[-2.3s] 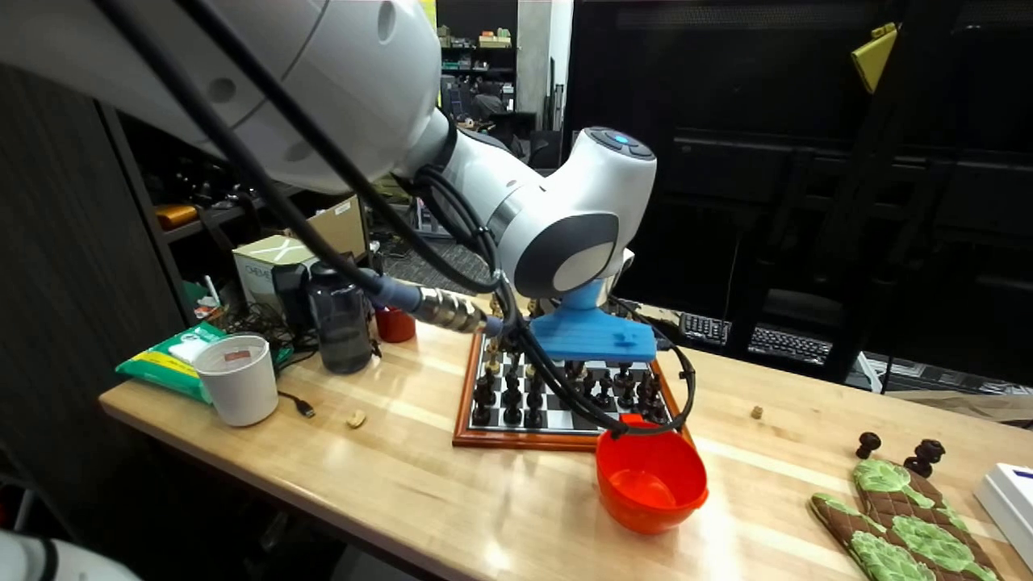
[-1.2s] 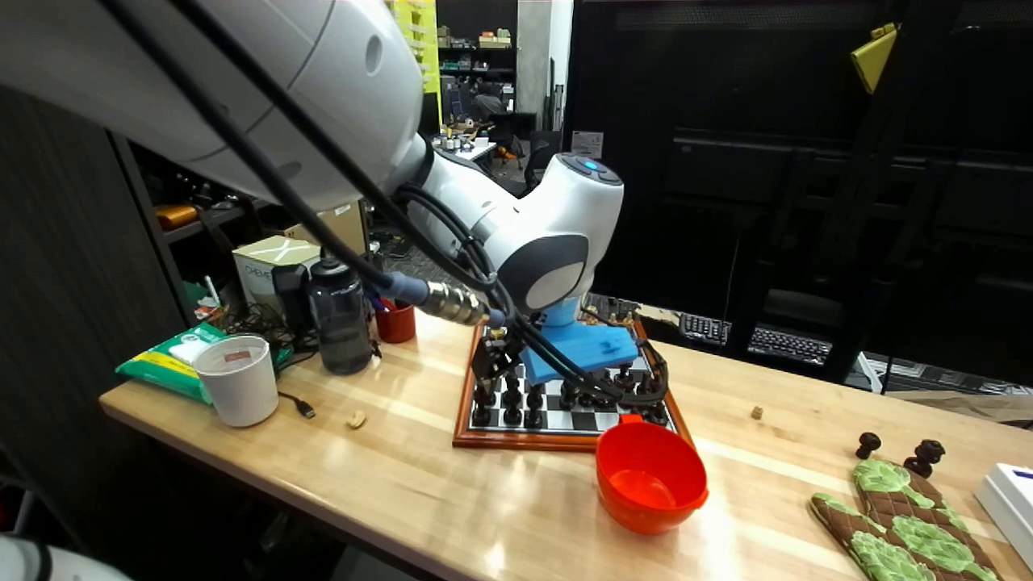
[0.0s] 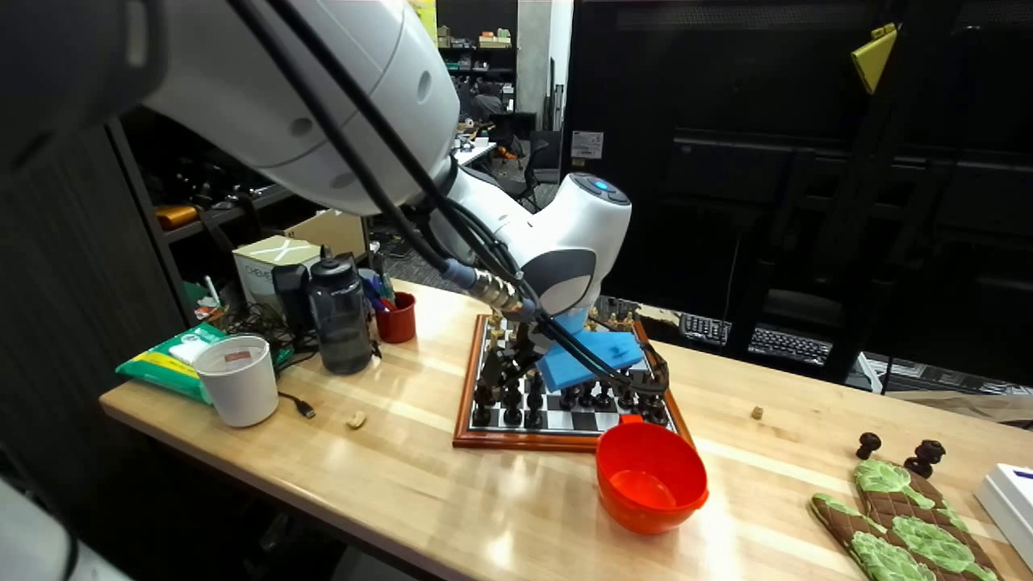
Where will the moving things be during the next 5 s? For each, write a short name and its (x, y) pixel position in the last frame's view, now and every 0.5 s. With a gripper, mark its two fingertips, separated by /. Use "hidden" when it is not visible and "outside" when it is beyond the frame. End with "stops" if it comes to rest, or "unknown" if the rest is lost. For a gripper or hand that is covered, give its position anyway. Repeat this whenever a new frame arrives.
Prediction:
black chess piece: (534, 408) (533, 408) (533, 408) (536, 406) (545, 402) (564, 399) (585, 399) (595, 405) (602, 406) stops
gripper: (545, 383)/(498, 397) (539, 387)/(510, 397) (531, 387)/(523, 390) (534, 382)/(525, 385) (545, 380)/(537, 383) (563, 378)/(555, 381) (586, 380)/(577, 383) (597, 380)/(588, 383) (607, 384)/(599, 387) (618, 382)/(598, 388) (630, 372)/(587, 383)

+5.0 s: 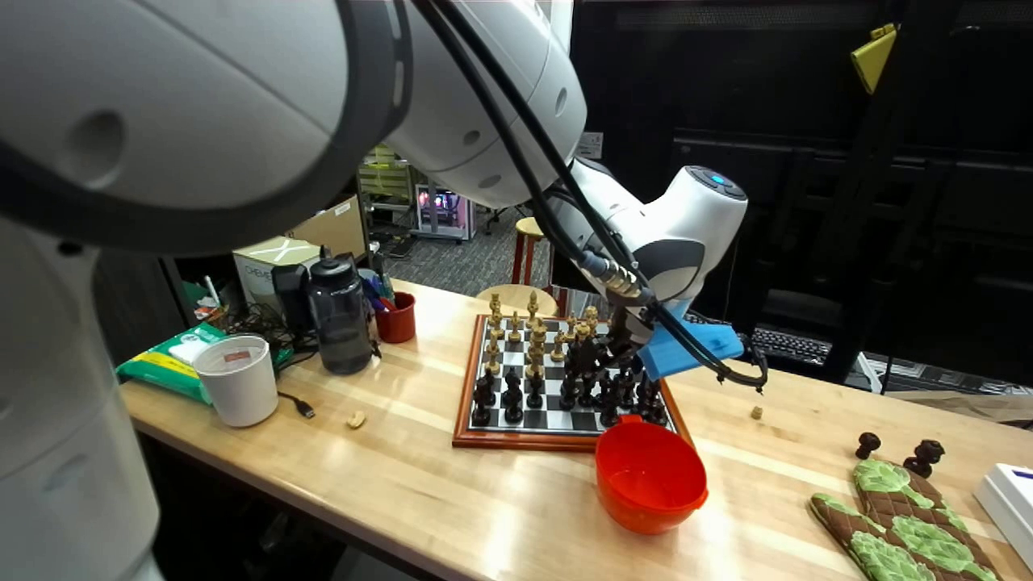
gripper: (630, 372)/(587, 383) (631, 364)/(587, 376) (644, 359)/(598, 372) (657, 351)/(609, 362) (662, 356)/(612, 363) (665, 364)/(615, 368) (665, 368)/(615, 372) (670, 367)/(620, 371) stops

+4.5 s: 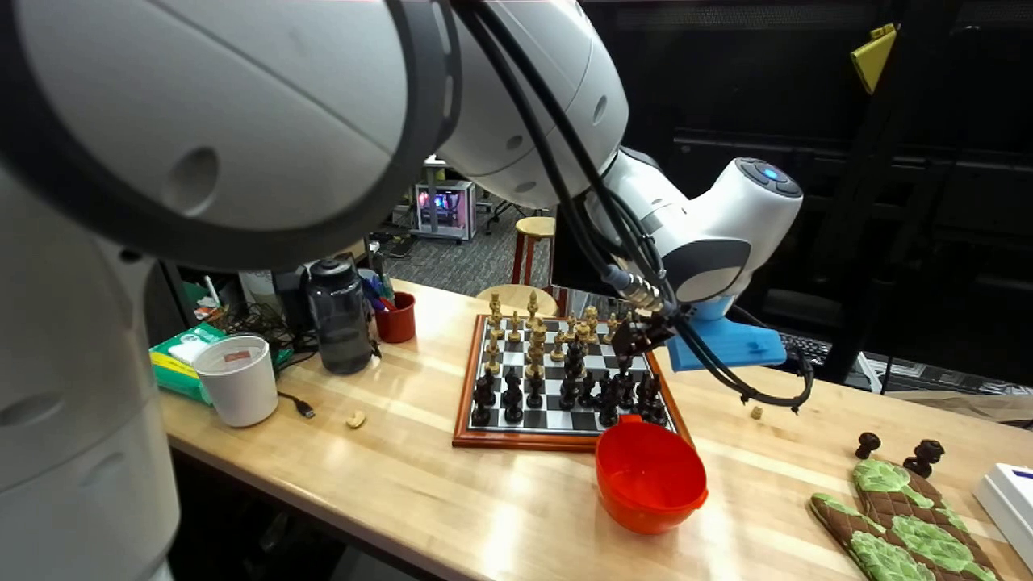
black chess piece: (646, 392) (646, 392) (647, 392) (648, 391) (654, 384) (659, 378) (657, 364) (628, 344) (590, 347) (549, 359) (522, 374)
gripper: (674, 362)/(623, 366) (674, 366)/(624, 370) (673, 373)/(628, 375) (658, 377)/(643, 378) (656, 375)/(648, 375) (664, 368)/(656, 369) (663, 340)/(655, 341) (632, 318)/(624, 319) (594, 324)/(585, 326) (566, 332)/(557, 334) (542, 349)/(534, 351)

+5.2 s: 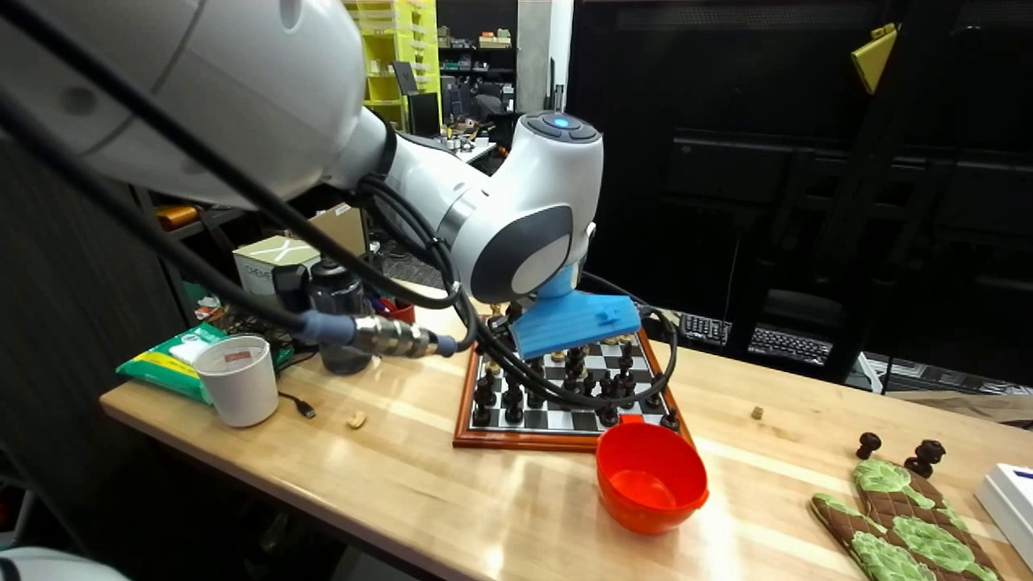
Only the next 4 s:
black chess piece: (515, 381) (522, 391) (529, 400) (535, 407) stops
gripper: (536, 356)/(528, 358) (532, 378)/(524, 379) (536, 379)/(528, 379) (543, 375)/(535, 376) (552, 374)/(527, 375) (573, 366)/(523, 367) (598, 353)/(545, 353) (622, 350)/(568, 346) (639, 350)/(584, 343)

